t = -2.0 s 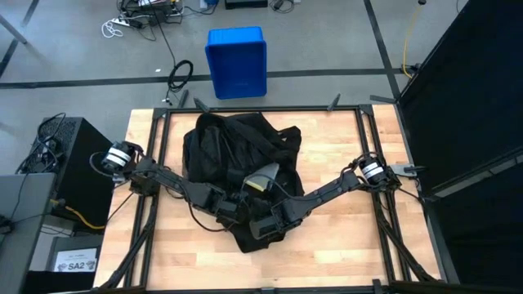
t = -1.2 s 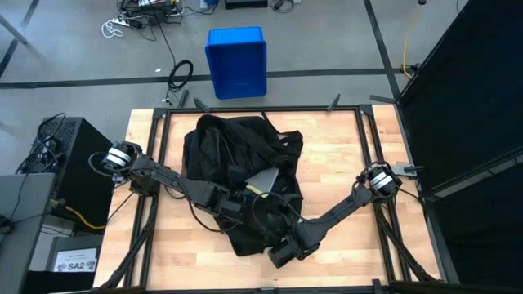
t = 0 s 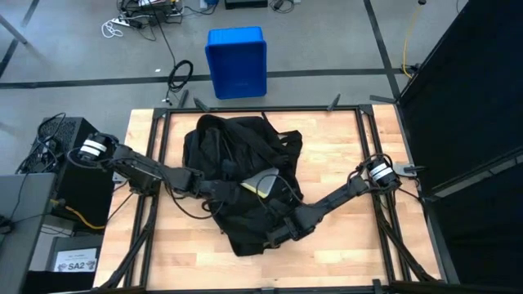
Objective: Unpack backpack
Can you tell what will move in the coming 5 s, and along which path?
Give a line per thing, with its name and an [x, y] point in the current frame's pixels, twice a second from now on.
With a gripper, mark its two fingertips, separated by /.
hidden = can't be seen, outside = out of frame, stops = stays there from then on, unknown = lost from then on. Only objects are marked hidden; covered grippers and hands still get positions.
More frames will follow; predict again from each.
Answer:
black backpack: [243, 179] [242, 179] [242, 178] [242, 175] [241, 177] [237, 191] [230, 203] stops
translucent pouch with yellow trim: [261, 190] [261, 191] [261, 190] [261, 186] [261, 187] [259, 197] [253, 203] [250, 202] [245, 197] [237, 193] [232, 193]
robot's left gripper: [244, 183]/[242, 188] [249, 186]/[246, 194] [252, 175]/[249, 185] [252, 169]/[249, 177] [254, 174]/[254, 174] [249, 200]/[249, 200] [246, 211]/[246, 211] [240, 213]/[240, 213] [227, 205]/[227, 205] [213, 188]/[213, 188] [207, 179]/[207, 179]
robot's right gripper: [273, 208]/[276, 203] [268, 210]/[271, 205] [266, 212]/[269, 208] [265, 213]/[268, 208] [265, 213]/[268, 208] [267, 210]/[270, 205] [267, 207]/[270, 203] [266, 206]/[270, 202] [266, 204]/[269, 200] [266, 196]/[269, 191] [267, 195]/[271, 186]

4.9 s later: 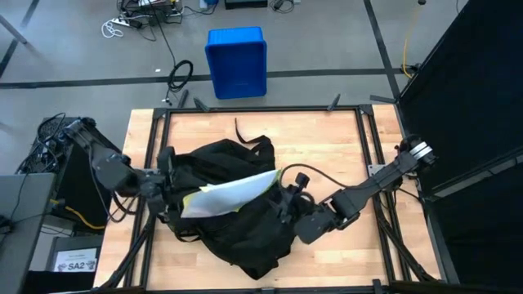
translucent pouch with yellow trim: [231, 194] [236, 188] [243, 198] [260, 178] [274, 153] [295, 142] [306, 166] [310, 196] [310, 196] [316, 189] [328, 175]
robot's left gripper: [208, 183]/[208, 183] [209, 181]/[209, 181] [237, 176]/[237, 176] [253, 158]/[253, 158] [269, 127]/[269, 127] [294, 119]/[294, 119] [303, 146]/[300, 153] [299, 172]/[289, 187] [244, 156]/[243, 168] [234, 176]/[234, 180] [228, 190]/[228, 193]
robot's right gripper: [266, 197]/[270, 189] [270, 186]/[275, 174] [265, 179]/[271, 162] [278, 184]/[281, 167] [281, 155]/[287, 141] [294, 129]/[304, 119] [299, 128]/[308, 119] [293, 135]/[301, 126] [284, 167]/[288, 161] [298, 170]/[301, 168] [309, 159]/[310, 158]

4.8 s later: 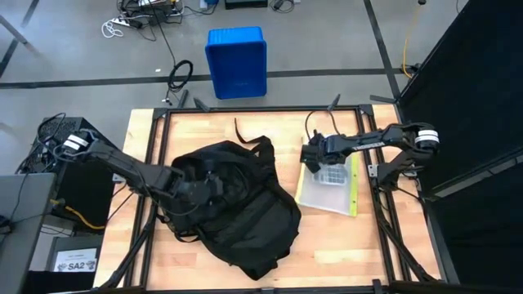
black backpack: [231, 204] [231, 204] [232, 198] [235, 184] [237, 178] stops
thin black cable: hidden hidden hidden hidden hidden hidden hidden hidden [231, 152] [255, 130] [265, 121]
robot's left gripper: [229, 186]/[229, 189] [227, 196]/[227, 199] [218, 219]/[217, 222] [214, 183]/[215, 186] [220, 194]/[220, 197] [210, 193]/[210, 196] [210, 194]/[210, 197] stops
robot's right gripper: [325, 153]/[327, 151] [268, 172]/[269, 169] [257, 192]/[257, 189] [263, 172]/[264, 171] [233, 189]/[233, 184] [230, 199]/[229, 192] [235, 195]/[234, 190] [235, 184]/[235, 184] [258, 165]/[258, 165] [287, 142]/[287, 142] [289, 124]/[289, 124]

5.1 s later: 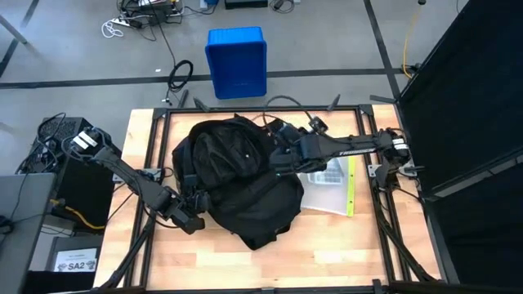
black backpack: [238, 178] [238, 178] [238, 178] [238, 178] [238, 178] [238, 178] [238, 178] [238, 178] [237, 172] [237, 167] [237, 166]
thin black cable: [266, 121] [311, 131] [327, 126] [329, 141] [322, 148] [319, 150] stops
robot's left gripper: [211, 198]/[211, 200] [212, 200]/[212, 203] [215, 203]/[215, 206] [215, 203]/[215, 206] [215, 205]/[215, 207] [221, 205]/[221, 207] [221, 191]/[220, 196] [226, 178]/[221, 192] [226, 168]/[222, 177] [221, 158]/[221, 158] [215, 150]/[215, 150]
robot's right gripper: [295, 130]/[295, 130] [328, 146]/[328, 146] [340, 138]/[340, 138] [324, 149]/[329, 147] [314, 144]/[323, 135] [284, 167]/[288, 157] [240, 186]/[242, 176] [239, 184]/[241, 175] [239, 185]/[241, 176] [241, 186]/[243, 177] [252, 182]/[255, 174]

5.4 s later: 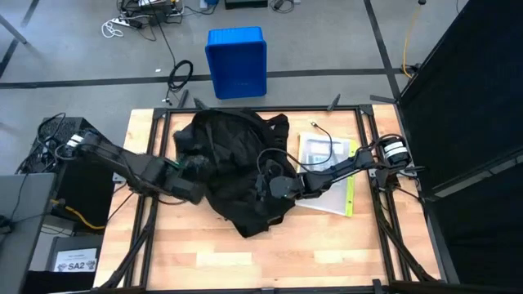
robot's left gripper: [207, 142]/[207, 142] [173, 122]/[173, 122] [193, 106]/[193, 106] [196, 110]/[196, 110] [216, 147]/[216, 147] [205, 166]/[205, 166] [190, 125]/[192, 132] [196, 115]/[200, 125] [199, 131]/[202, 139] [204, 123]/[204, 123] [190, 116]/[190, 116]

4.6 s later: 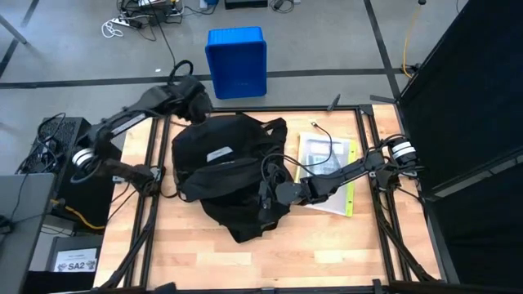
black backpack: [233, 173] [233, 173] [233, 173] [233, 173] [234, 171] [230, 168] [220, 165] [215, 164] [215, 164] [215, 163] [214, 160]
robot's left gripper: [206, 117]/[206, 117] [183, 124]/[183, 124] [195, 127]/[198, 137] [198, 135]/[203, 148] [202, 138]/[202, 139] [200, 114]/[200, 114] [193, 109]/[193, 109] [199, 112]/[199, 112] [198, 108]/[201, 115] [197, 112]/[202, 124] [200, 124]/[200, 125]

